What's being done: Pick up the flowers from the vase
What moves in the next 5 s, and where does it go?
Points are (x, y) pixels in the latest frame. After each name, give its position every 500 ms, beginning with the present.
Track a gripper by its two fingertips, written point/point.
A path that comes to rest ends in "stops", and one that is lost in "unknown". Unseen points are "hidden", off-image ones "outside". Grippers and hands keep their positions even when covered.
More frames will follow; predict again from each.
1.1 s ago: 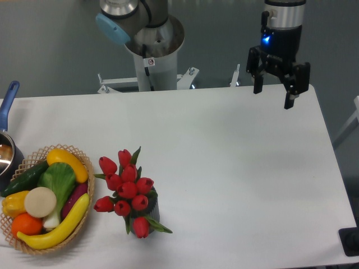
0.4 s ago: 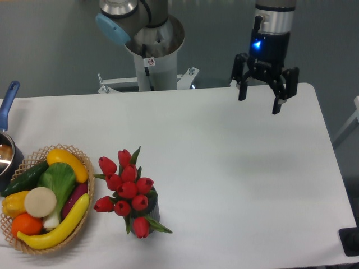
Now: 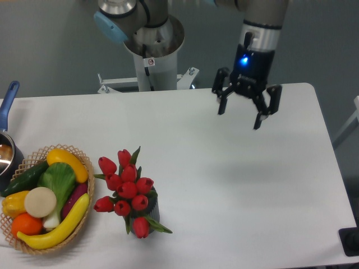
red tulip bouquet: (129, 193) (129, 193) (129, 193) (129, 193) (129, 193) (129, 193) (129, 193) (127, 194) (128, 194) (129, 186) (132, 172)
gripper: (259, 123)/(226, 111) (216, 151)/(187, 132) (186, 166)/(159, 143) (168, 181)/(143, 155) (162, 197)/(137, 170) (159, 203)/(134, 176) (149, 210)/(126, 182) (141, 208)/(125, 188) (135, 203)/(128, 195) (135, 199)/(127, 190) (136, 188)/(126, 178)

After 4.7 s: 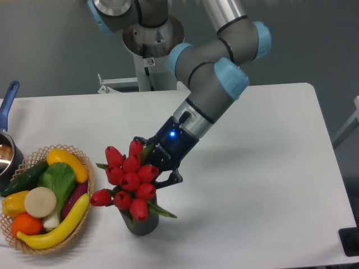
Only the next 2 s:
red tulip bouquet: (130, 182) (132, 168) (178, 149) (223, 131) (275, 125)
gripper: (136, 196)/(128, 187) (135, 184)/(124, 173) (137, 168)/(123, 158) (205, 156)/(189, 147) (265, 147)/(249, 140)

